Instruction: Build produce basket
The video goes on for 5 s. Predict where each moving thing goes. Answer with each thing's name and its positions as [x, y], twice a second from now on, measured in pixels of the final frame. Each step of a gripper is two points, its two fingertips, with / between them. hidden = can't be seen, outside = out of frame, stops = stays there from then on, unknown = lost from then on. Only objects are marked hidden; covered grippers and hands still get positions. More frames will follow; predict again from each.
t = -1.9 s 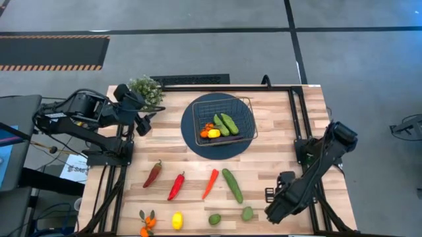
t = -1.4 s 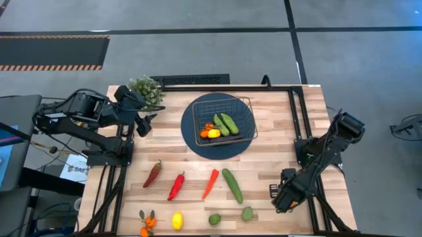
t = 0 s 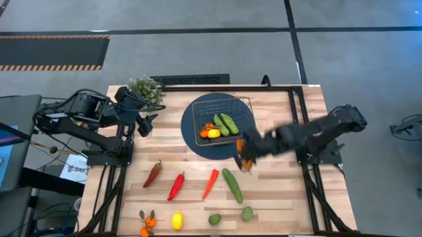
thick orange carrot: [243, 153] [241, 108] [235, 122] [235, 125] [236, 127] [241, 129] stops
robot's left gripper: [148, 102]/[157, 115] [148, 103]/[157, 116] [148, 104]/[157, 117] [149, 105]/[157, 117] [149, 106]/[157, 119] [146, 107]/[155, 120] [148, 132]/[159, 141] [144, 162]/[157, 167] [146, 173]/[158, 179] [148, 176]/[159, 184] [147, 175]/[158, 183]
robot's right gripper: [240, 154]/[241, 154] [237, 108]/[238, 108] [232, 123]/[233, 122] [232, 125]/[233, 124] [231, 130]/[237, 122] [222, 117]/[227, 109] [218, 106]/[224, 98] [219, 106]/[223, 97] [218, 106]/[222, 97] [217, 108]/[221, 99] [216, 113]/[219, 104]

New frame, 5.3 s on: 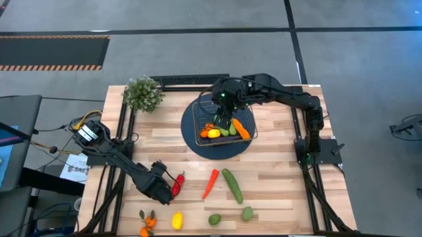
dark red pepper: hidden hidden hidden hidden [157, 170] [166, 149] [191, 121] [215, 116] [216, 124] stops
robot's left gripper: [148, 176]/[159, 184] [149, 175]/[160, 183] [150, 175]/[161, 182] [150, 178]/[160, 184] [155, 178]/[156, 179] [170, 153]/[170, 154] [190, 119]/[191, 120] [214, 115]/[214, 116] [212, 124]/[212, 125] [207, 124]/[207, 125] [207, 122]/[207, 128]
robot's right gripper: [215, 113]/[219, 105] [215, 113]/[219, 105] [215, 113]/[219, 105] [215, 115]/[218, 107] [215, 120]/[217, 112] [217, 116]/[219, 110] [243, 95]/[243, 94] [252, 106]/[252, 106] [238, 125]/[238, 125] stops

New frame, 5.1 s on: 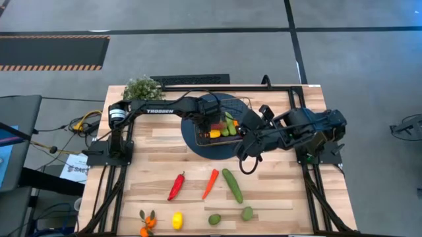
long green cucumber: [233, 186] [233, 186] [233, 186] [233, 186] [233, 186] [233, 186] [231, 187] [229, 184] [230, 166] [233, 118] [229, 115]
robot's left gripper: [207, 122]/[207, 129] [206, 120]/[208, 126] [163, 102]/[167, 109] [132, 95]/[137, 100] [134, 100]/[138, 105] stops
robot's right gripper: [236, 127]/[236, 126] [238, 135]/[239, 134] [247, 152]/[248, 151] [239, 171]/[239, 171] [230, 186]/[232, 185] [225, 191]/[234, 183] [229, 193]/[237, 184] [230, 194]/[233, 191] [226, 177]/[229, 173] [229, 120]/[233, 117] [226, 115]/[229, 113]

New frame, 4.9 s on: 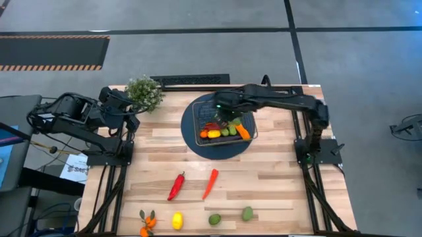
long green cucumber: [230, 114] [226, 121] [226, 125] [230, 128] stops
robot's left gripper: [136, 102]/[141, 107] [136, 102]/[141, 107] [136, 102]/[141, 107] [136, 103]/[141, 108] [136, 103]/[141, 108] [136, 103]/[141, 108] [145, 120]/[150, 124] [159, 156]/[164, 160] [171, 179]/[177, 182] [172, 188]/[179, 192] [174, 184]/[182, 189]
robot's right gripper: [227, 114]/[230, 111] [224, 126]/[226, 123] [224, 127]/[227, 124] [231, 130]/[234, 127] [228, 134]/[234, 126] [228, 130]/[235, 119] [222, 116]/[230, 104] [238, 102]/[247, 89] [237, 102]/[243, 88] [232, 110]/[236, 95] [233, 110]/[238, 95]

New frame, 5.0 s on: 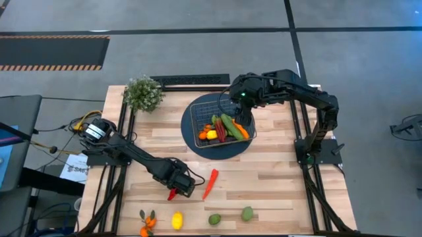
bright red pepper: [177, 186] [176, 187] [175, 162] [166, 127] [170, 122] [172, 123] [173, 123] [174, 123] [184, 122] [219, 121] [235, 121]
robot's left gripper: [174, 184]/[182, 189] [175, 186]/[181, 191] [176, 166]/[177, 168] [167, 124]/[169, 125] [171, 123]/[172, 125] [174, 127]/[175, 129] [175, 128]/[177, 130] [175, 128]/[177, 130] [176, 124]/[180, 133] [171, 128]/[175, 140] [168, 127]/[173, 137]
robot's right gripper: [233, 110]/[238, 95] [233, 112]/[238, 97] [233, 114]/[237, 99] [211, 114]/[214, 99] [184, 113]/[186, 97] [176, 123]/[177, 107] [169, 121]/[171, 106] [165, 120]/[166, 108] [170, 115]/[171, 109] [216, 106]/[218, 101] [223, 114]/[225, 110]

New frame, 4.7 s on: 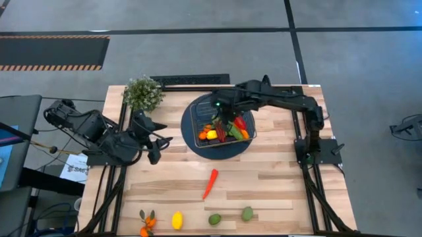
robot's right gripper: [225, 111]/[228, 107] [222, 117]/[224, 113] [222, 117]/[224, 113] [225, 115]/[227, 111] [224, 118]/[226, 114] [222, 121]/[224, 117] [226, 122]/[227, 118] [226, 115]/[227, 111] [229, 124]/[231, 120] [229, 125]/[231, 122] [226, 122]/[228, 119]

